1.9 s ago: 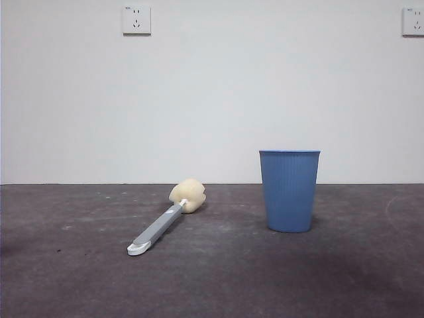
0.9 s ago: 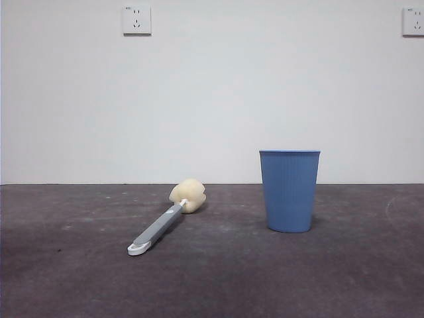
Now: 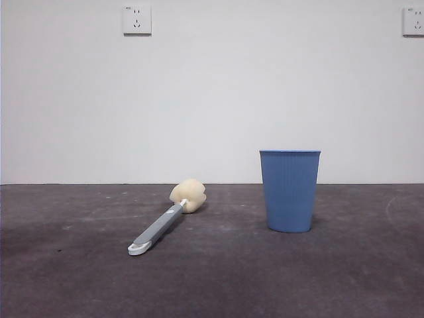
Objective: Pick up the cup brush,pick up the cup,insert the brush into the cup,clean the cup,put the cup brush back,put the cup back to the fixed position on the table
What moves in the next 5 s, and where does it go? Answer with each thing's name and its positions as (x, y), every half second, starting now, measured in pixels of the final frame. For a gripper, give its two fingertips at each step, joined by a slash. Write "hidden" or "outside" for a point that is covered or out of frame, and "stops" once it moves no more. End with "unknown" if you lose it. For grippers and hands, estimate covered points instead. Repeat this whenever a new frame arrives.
cup brush with sponge head and grey handle: (168, 217) (168, 217) (168, 217) (168, 217) (180, 218) (181, 164) (138, 71) (101, 64) (95, 70) (95, 70) (99, 70)
blue ribbed plastic cup: (290, 189) (290, 189) (290, 189) (290, 189) (290, 189) (290, 189) (290, 189) (290, 189) (290, 189) (291, 189) (287, 181)
left gripper: outside (72, 105)/(122, 85) (124, 214)/(179, 219) (121, 234)/(178, 244) (140, 237)/(158, 244) (137, 179)/(157, 186) (78, 80)/(98, 87) (12, 58)/(20, 65) (0, 58)/(0, 66) stops
right gripper: outside outside outside outside outside outside (313, 110)/(377, 149) (282, 178)/(348, 191) (262, 195)/(323, 201) (266, 188)/(308, 193) (264, 182)/(305, 186)

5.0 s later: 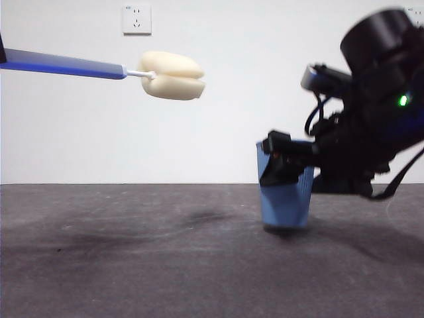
cup brush with sponge head and grey handle: (97, 70) (129, 84) (160, 106) (174, 124) (181, 147) (161, 160) (128, 147) (152, 144) (170, 158) (112, 112) (80, 66)
blue ribbed plastic cup: (286, 182) (334, 157) (361, 140) (342, 152) (305, 166) (288, 169) (285, 169) (285, 168) (287, 166) (299, 153) (309, 104)
left gripper: (0, 58)/(0, 66) (0, 75)/(3, 83) (7, 100)/(16, 108) (23, 116)/(34, 126) (60, 134)/(70, 146) (27, 143)/(37, 155) (0, 126)/(5, 138) (17, 126)/(27, 137) (60, 156)/(70, 169) outside outside
right gripper: (261, 183)/(303, 187) (328, 174)/(345, 160) (367, 170)/(364, 141) (358, 186)/(344, 142) (326, 205)/(309, 150) (311, 211)/(295, 152) (307, 211)/(291, 152) (307, 210)/(291, 152) (306, 208)/(294, 151) (308, 193)/(309, 148) (304, 133)/(324, 105)

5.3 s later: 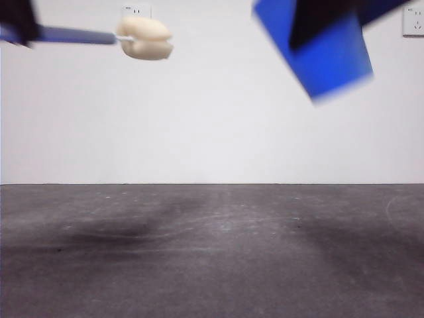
cup brush with sponge head and grey handle: (86, 37) (157, 164) (157, 214) stops
blue ribbed plastic cup: (313, 34) hidden hidden hidden (295, 96) (287, 160) (299, 179) (298, 189) stops
left gripper: (13, 37)/(29, 44) (124, 178)/(142, 185) (129, 233)/(155, 238) (121, 206)/(177, 203) (110, 105)/(178, 79) outside outside outside outside outside outside
right gripper: (293, 49)/(335, 36) outside outside outside (270, 100)/(319, 107) (265, 163)/(307, 165) (276, 181)/(317, 182) (274, 194)/(323, 194) (277, 140)/(340, 163) outside outside

